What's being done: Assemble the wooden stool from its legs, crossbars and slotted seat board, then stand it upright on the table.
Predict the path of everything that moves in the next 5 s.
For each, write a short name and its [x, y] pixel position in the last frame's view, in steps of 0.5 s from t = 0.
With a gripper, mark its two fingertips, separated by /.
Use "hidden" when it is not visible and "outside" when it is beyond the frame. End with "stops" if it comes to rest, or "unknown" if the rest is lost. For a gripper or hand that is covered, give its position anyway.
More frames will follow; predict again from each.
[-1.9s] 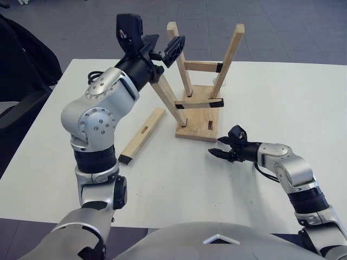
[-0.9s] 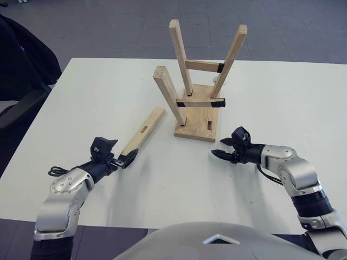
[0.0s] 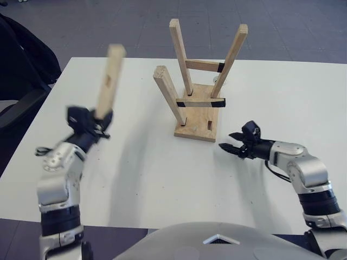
wooden stool leg: [109, 86] [157, 40] [186, 24] [198, 35] [203, 44] [206, 51] [216, 69] [225, 86] [233, 101] [232, 107] [227, 110]
wooden crossbar with black ends: [201, 103] [201, 103] [201, 103] [201, 103] [201, 103] [200, 103] [199, 103] [197, 104] [196, 105] [194, 109] [192, 110]
left gripper: [98, 109]/[112, 110] [139, 62]/[152, 69] [161, 50]/[174, 60] [168, 63]/[181, 75] [172, 71]/[184, 85] [172, 76]/[184, 92] [171, 94]/[182, 109] [169, 112]/[181, 126] [168, 127]/[179, 140] [167, 130]/[179, 142] [164, 128]/[176, 141]
right gripper: [228, 135]/[219, 145] [222, 52]/[225, 48] [209, 29]/[218, 11] [195, 31]/[207, 16] [189, 29]/[200, 25] [193, 39]/[200, 38] [204, 63]/[205, 66] [215, 87]/[210, 94] [223, 107]/[214, 118] [220, 113]/[212, 124] [216, 116]/[208, 127]

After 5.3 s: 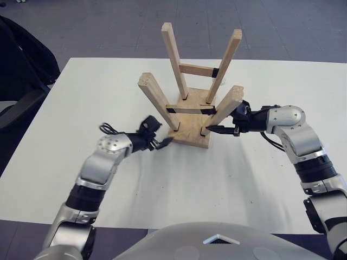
wooden stool leg: [223, 110] [224, 112] [224, 113] [225, 113] [226, 113] [226, 115] [225, 115] [228, 117] [229, 117] [225, 114] [224, 114]
wooden crossbar with black ends: [191, 109] [192, 108] [193, 108] [193, 110] [194, 113] [193, 115] [193, 115] [196, 117] [196, 117] [192, 114] [191, 114]
left gripper: [162, 125]/[173, 138] [176, 68]/[192, 82] [188, 31]/[206, 44] [191, 70]/[202, 80] [193, 103]/[199, 109] [188, 64]/[202, 69] [179, 19]/[202, 23] [162, 66]/[177, 75] [151, 100]/[159, 111] [147, 114]/[155, 121] [153, 123]/[160, 128]

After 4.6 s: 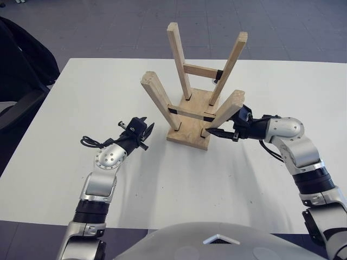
wooden stool leg: [224, 114] [224, 114] [225, 112] [230, 102] [230, 102] [230, 102] [230, 110] [230, 107] [229, 104] [230, 101] [239, 98]
wooden stool frame with slotted seat: [194, 99] [193, 99] [193, 98] [195, 94] [195, 94] [195, 94] [195, 94] [196, 94] [198, 92] [201, 88] [207, 88]
wooden crossbar with black ends: [191, 114] [191, 114] [192, 113] [197, 108] [197, 108] [197, 108] [195, 113] [195, 110] [196, 106] [199, 101] [208, 101]
left gripper: [146, 117]/[154, 123] [155, 124]/[162, 129] [162, 130]/[168, 133] [164, 128]/[170, 132] [162, 129]/[168, 133] [162, 129]/[168, 133] [162, 131]/[168, 134] [163, 131]/[169, 134] [160, 128]/[166, 131] [155, 123]/[161, 126] [157, 122]/[165, 125]
right gripper: [214, 119]/[205, 129] [216, 119]/[209, 129] [225, 108]/[217, 117] [253, 48]/[241, 54] [238, 19]/[229, 24] outside [201, 68]/[194, 80] [208, 59]/[201, 69] [243, 45]/[235, 51] [286, 37]/[276, 39] [263, 68]/[255, 70]

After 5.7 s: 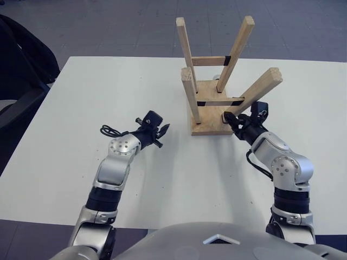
wooden stool leg: [253, 94] [258, 91] [248, 94] [242, 92] [238, 86] [232, 74] [230, 68] stops
wooden stool frame with slotted seat: [216, 89] [218, 90] [200, 107] [195, 115] [196, 112] [198, 104] [201, 100] stops
wooden crossbar with black ends: [220, 102] [227, 101] [225, 114] [230, 115] [231, 107] [228, 96] [228, 90] stops
left gripper: [161, 120]/[170, 124] [152, 118]/[160, 121] [136, 121]/[143, 125] [139, 122]/[147, 127] [149, 122]/[156, 128] [135, 114]/[143, 119] [136, 99]/[141, 108] [147, 92]/[152, 105] [156, 89]/[161, 105] [156, 91]/[162, 106] [157, 93]/[163, 108]
right gripper: [231, 111]/[224, 113] [233, 112]/[227, 115] [225, 121]/[220, 125] [232, 120]/[228, 127] [234, 119]/[231, 127] [245, 101]/[241, 111] [258, 92]/[256, 103] [258, 95]/[257, 106] [253, 94]/[253, 106] [252, 93]/[251, 104] [252, 92]/[248, 102]

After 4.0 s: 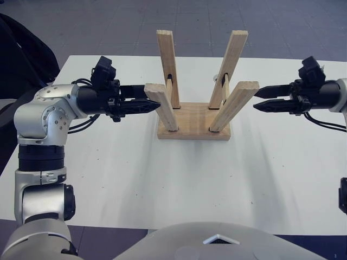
left gripper: [156, 89]/[161, 105] [156, 91]/[162, 106] [157, 93]/[163, 108] [158, 95]/[164, 110] [160, 97]/[165, 112] [161, 100]/[166, 114] [161, 102]/[166, 116] [161, 105]/[166, 118] [162, 110]/[167, 123] [164, 121]/[168, 132] [167, 123]/[171, 134]
right gripper: [253, 94]/[253, 106] [252, 93]/[251, 104] [252, 92]/[248, 102] [249, 82]/[245, 92] [244, 61]/[240, 70] [240, 39]/[235, 48] outside outside outside [246, 119]/[243, 127] [237, 118]/[233, 126]

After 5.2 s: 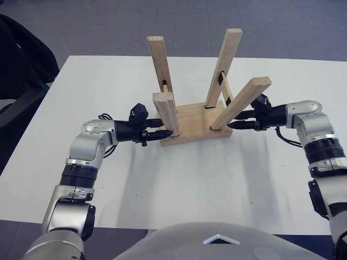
wooden stool leg: [224, 68] [225, 69] [226, 79] [220, 104] [214, 121] [219, 120] [219, 120] [223, 121] [239, 123] hidden hidden
wooden stool frame with slotted seat: [199, 101] [199, 102] [198, 105] [194, 114] [192, 120] [198, 118] [198, 118] [199, 118] [202, 113] [193, 80] [182, 59]
wooden crossbar with black ends: [226, 89] [227, 89] [228, 90] [229, 92] hidden [222, 106] [222, 106] [223, 106] hidden hidden hidden
left gripper: [168, 121]/[173, 133] [167, 122]/[172, 131] [164, 118]/[168, 125] [161, 113]/[165, 118] [155, 119]/[159, 122] [142, 129]/[145, 135] [151, 140]/[155, 151] [152, 135]/[156, 146] [135, 116]/[140, 126] [120, 83]/[125, 84] [124, 43]/[127, 34]
right gripper: [230, 116]/[227, 125] [228, 118]/[225, 127] [231, 119]/[228, 128] [233, 115]/[230, 118] [235, 103]/[233, 101] [254, 107]/[252, 113] [249, 138]/[247, 151] [244, 135]/[238, 147] [265, 122]/[258, 131] [265, 69]/[261, 60] [232, 42]/[229, 33]

